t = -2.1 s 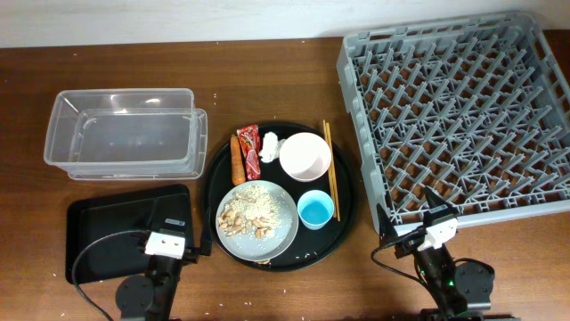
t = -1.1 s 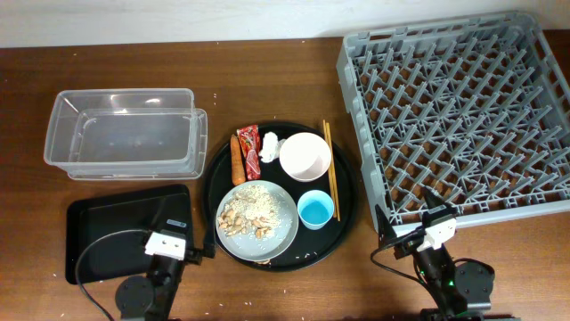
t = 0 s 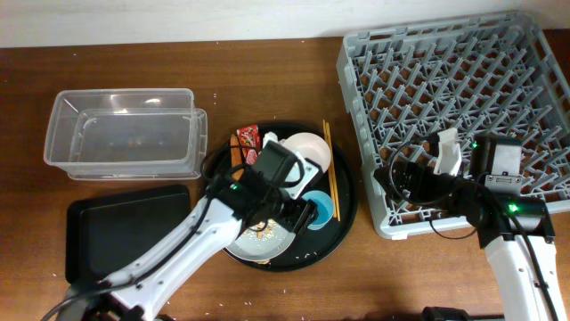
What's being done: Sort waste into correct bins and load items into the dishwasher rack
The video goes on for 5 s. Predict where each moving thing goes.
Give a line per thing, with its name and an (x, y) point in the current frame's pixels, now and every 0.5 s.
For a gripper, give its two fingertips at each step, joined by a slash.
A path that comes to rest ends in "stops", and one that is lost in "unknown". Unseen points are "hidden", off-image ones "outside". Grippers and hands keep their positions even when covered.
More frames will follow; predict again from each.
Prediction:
blue cup: (315, 210) (298, 173) (287, 152) (374, 155) (469, 159) (473, 164) (473, 164) (473, 164) (473, 164) (473, 164) hidden
pale pink bowl: (305, 157) (305, 157) (305, 157) (305, 157) (305, 157) (305, 157) (305, 157) (306, 158) (309, 161) (311, 158) (388, 97)
robot's left gripper: (294, 201)/(316, 216) (302, 178)/(302, 178) (268, 140)/(268, 140) (271, 141)/(270, 141) (220, 128)/(228, 122) (217, 135)/(229, 126) (108, 165)/(161, 152) (72, 190)/(132, 169) stops
robot's right gripper: (377, 171)/(410, 178) (376, 175)/(408, 183) (321, 167)/(329, 141) (293, 167)/(297, 150) (471, 165)/(489, 178) (461, 156)/(497, 183) (378, 131)/(423, 128) (312, 161)/(327, 160) (318, 149)/(336, 148) (327, 165)/(329, 165) (447, 86)/(448, 86)

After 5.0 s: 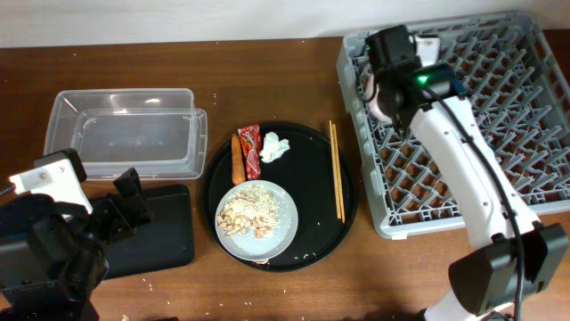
pale pink bowl: (382, 98) (473, 86) (457, 97) (441, 107) (426, 118) stops
wooden chopstick: (339, 173) (339, 173) (339, 173) (339, 173) (339, 173) (339, 173) (354, 148) (377, 123) (378, 141) stops
wooden chopstick: (335, 169) (335, 169) (335, 169) (335, 169) (335, 169) (332, 170) (318, 176) (302, 183) (306, 180) (326, 167) (360, 145)
robot's right gripper: (432, 89)/(432, 89) (486, 86)/(486, 86) (465, 77)/(465, 77) (467, 86)/(467, 86) (364, 103)/(386, 95) (322, 168)/(332, 167) (320, 174)/(320, 173) (378, 118)/(387, 117) (295, 182)/(304, 178) (377, 104)/(377, 104) (366, 132)/(418, 118)

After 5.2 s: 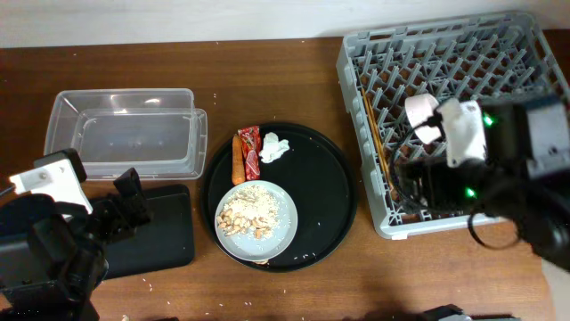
crumpled white napkin: (273, 147) (273, 147) (273, 147) hidden hidden (153, 148) (153, 148) hidden (153, 148) stops
red wrapper: (250, 152) (250, 152) (250, 152) (250, 152) (250, 152) (250, 152) (253, 147) (169, 145) (126, 144) stops
orange carrot: (237, 160) (237, 160) (237, 160) (237, 160) (237, 160) (237, 160) (237, 160) (237, 160) hidden hidden (141, 240)
robot's left gripper: (72, 190)/(132, 169) (73, 190)/(132, 169) (73, 190)/(132, 169) (229, 137)/(271, 141) (276, 148)/(276, 148) (178, 110)/(210, 108) (261, 151)/(261, 151) (130, 129)/(158, 122) (236, 173)/(250, 174) (187, 191)/(201, 189) (142, 212)/(171, 190)
robot's right gripper: (393, 175)/(448, 161) (390, 207)/(436, 198) (386, 200)/(431, 191) stops

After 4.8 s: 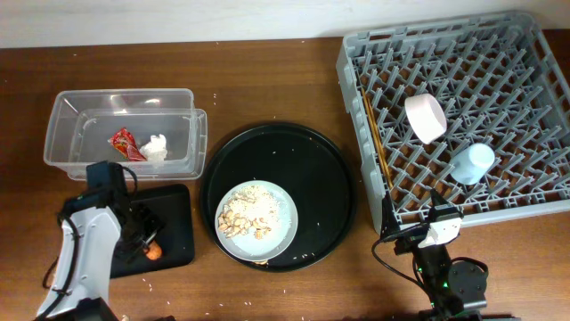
grey plate: (256, 220) (256, 220) (256, 218) (245, 161) (142, 223) (151, 187) (236, 152) (321, 117) (389, 91) (387, 98) (385, 105)
rice and nut scraps: (249, 213) (249, 213) (249, 210) (236, 152) (135, 232) (135, 232) (134, 230) stops
robot's left gripper: (138, 255)/(161, 230) (264, 205)/(287, 214) (291, 235)/(293, 237) (281, 179)/(281, 179) (185, 200)/(185, 200) (182, 176)/(182, 176) (152, 187)/(152, 187) (238, 138)/(238, 138) (387, 101)/(387, 101) (288, 116)/(316, 100) (115, 214)/(177, 217)

